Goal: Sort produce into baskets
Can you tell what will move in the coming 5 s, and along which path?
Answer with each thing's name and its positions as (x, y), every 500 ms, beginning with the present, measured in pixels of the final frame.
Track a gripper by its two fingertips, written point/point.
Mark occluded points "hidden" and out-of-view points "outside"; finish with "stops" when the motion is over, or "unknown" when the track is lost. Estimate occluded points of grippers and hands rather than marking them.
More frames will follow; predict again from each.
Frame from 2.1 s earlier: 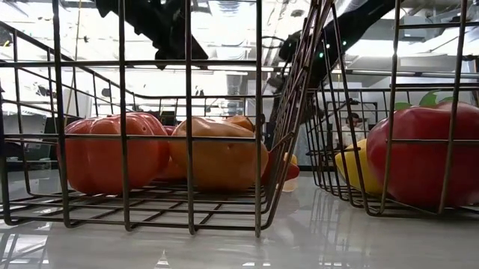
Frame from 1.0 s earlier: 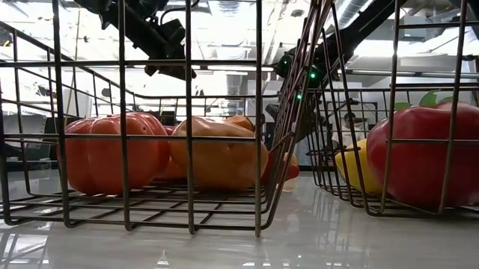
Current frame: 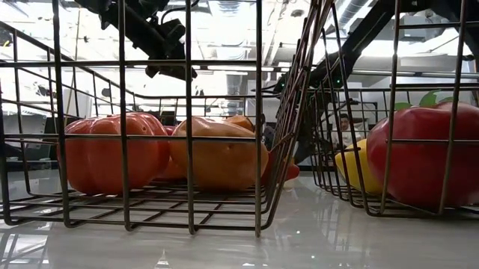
yellow mango: (283, 162) (301, 119) (319, 75) (359, 54) (432, 66) (449, 87) (453, 109) (454, 114) (449, 115) (441, 116) (432, 118)
robot's left gripper: (192, 80)/(196, 77) (192, 80)/(196, 77) (192, 80)/(197, 77) (192, 80)/(196, 77) (205, 111)/(209, 107) (206, 127)/(213, 124) (192, 143)/(199, 140) (196, 151)/(201, 150) (194, 153)/(198, 150) (205, 125)/(212, 124) (205, 126)/(210, 123)
robot's right gripper: (276, 162)/(292, 164) (280, 147)/(293, 149) (302, 70)/(304, 86) (370, 36)/(352, 66) (467, 39)/(428, 78) outside/(460, 81) outside/(447, 83) (466, 42)/(432, 88) (448, 48)/(424, 90) (426, 52)/(410, 92) (419, 15)/(408, 61)

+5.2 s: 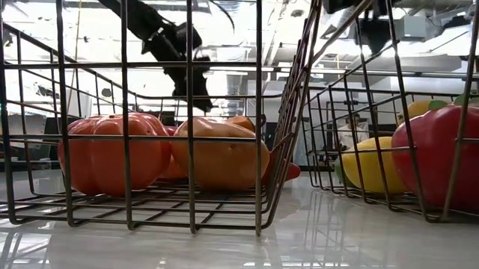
yellow mango: (428, 119) (428, 119) (428, 119) (430, 118) (442, 120) (450, 123) (448, 126) hidden hidden (449, 126) (453, 126)
robot's left gripper: (206, 112)/(211, 109) (185, 97)/(191, 90) (170, 69)/(178, 60) (168, 73)/(176, 64) (168, 78)/(177, 70) (174, 87)/(183, 78) stops
robot's right gripper: (382, 19)/(376, 59) (267, 85)/(273, 96) (238, 128)/(250, 132) (237, 134)/(249, 138) (242, 146)/(253, 149) (247, 151)/(256, 151) (246, 152)/(251, 150) (246, 157)/(251, 154) (250, 160)/(253, 159) (259, 145)/(261, 147) (299, 91)/(300, 102)

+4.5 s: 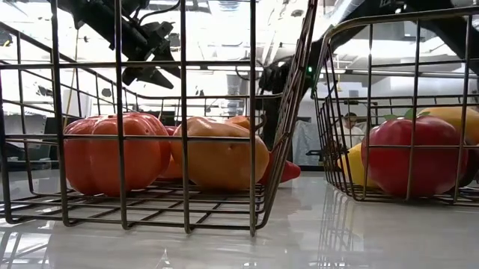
yellow mango: (449, 126) (453, 126) (456, 126) (460, 126) hidden hidden hidden hidden hidden hidden hidden
robot's left gripper: (173, 87)/(182, 78) (173, 87)/(182, 79) (183, 115)/(193, 107) (193, 137)/(203, 136) (203, 143)/(214, 141) (197, 136)/(205, 134) (188, 146)/(197, 146) (190, 163)/(201, 164) (195, 155)/(210, 156) (201, 155)/(218, 156) (203, 159)/(215, 160)
robot's right gripper: (259, 145)/(261, 147) (299, 91)/(300, 102) (379, 30)/(370, 53) (458, 42)/(432, 85) (419, 40)/(405, 83) (414, 44)/(401, 84) (409, 46)/(397, 86) (403, 48)/(393, 86) (399, 49)/(390, 87) (393, 49)/(385, 87) (380, 54)/(372, 91)

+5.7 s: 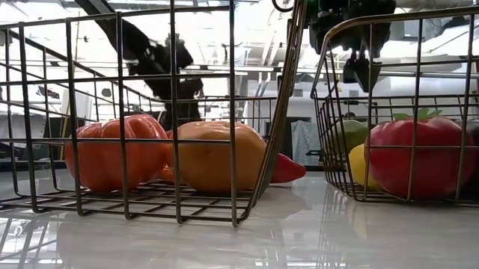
yellow lemon: hidden (238, 73) (302, 54) (367, 69) (405, 112) stops
wire basket of vegetables: (149, 118) (149, 118) (149, 118) (149, 118) (149, 118) (150, 118) (151, 119) (151, 119) (149, 119) (154, 121) (159, 123)
robot's left gripper: (201, 136)/(205, 133) (233, 76)/(233, 62) (307, 66)/(311, 45) (347, 72)/(366, 32) (266, 92)/(284, 81) (228, 128)/(238, 126) (214, 152)/(220, 144) (215, 160)/(223, 158) (214, 155)/(228, 157) (215, 157)/(230, 157) (223, 161)/(237, 160)
robot's right gripper: (374, 58)/(369, 92) (331, 59)/(337, 85) (337, 53)/(343, 78) (350, 12)/(348, 42) (337, 5)/(337, 34) (305, 27)/(316, 51) (283, 52)/(302, 74) (274, 49)/(295, 73) (272, 48)/(294, 72) (270, 46)/(291, 70) (270, 45)/(291, 70)

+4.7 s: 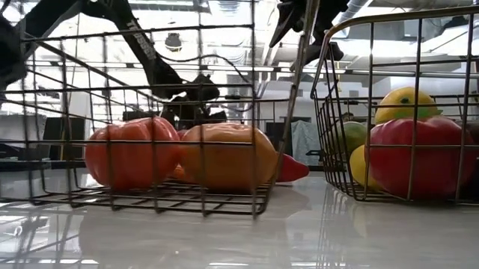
white garlic bulb: hidden hidden hidden hidden (250, 100) (263, 78) (251, 104) (272, 132) stops
robot's left gripper: (220, 162)/(234, 161) (223, 161)/(237, 160) (225, 162)/(233, 162) (221, 146)/(227, 146) (252, 101)/(255, 88) (261, 75)/(267, 60) (230, 93)/(249, 71) (214, 67)/(235, 46) (195, 62)/(209, 50) (189, 42)/(197, 34) (174, 70)/(177, 65)
robot's right gripper: (270, 46)/(291, 70) (270, 45)/(291, 70) (270, 45)/(291, 70) (272, 45)/(291, 70) (294, 55)/(311, 76) (316, 50)/(325, 70) (319, 38)/(319, 60) (314, 11)/(315, 37) (346, 15)/(343, 48) (372, 25)/(367, 57) (379, 43)/(373, 77)

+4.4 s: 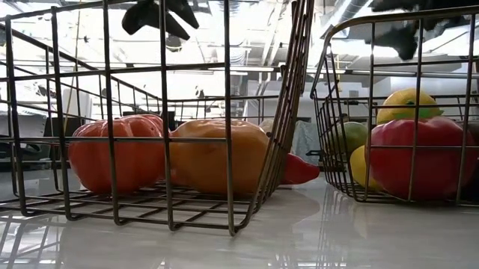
robot's left gripper: (190, 37)/(198, 28) (178, 65)/(182, 59) (154, 83)/(155, 82) (138, 74)/(138, 74) (128, 68)/(128, 68) (117, 78)/(117, 78) (107, 99)/(107, 99) stops
robot's right gripper: (369, 11)/(363, 44) (381, 39)/(375, 73) (369, 62)/(366, 97) (361, 88)/(370, 115) (362, 92)/(372, 118) stops

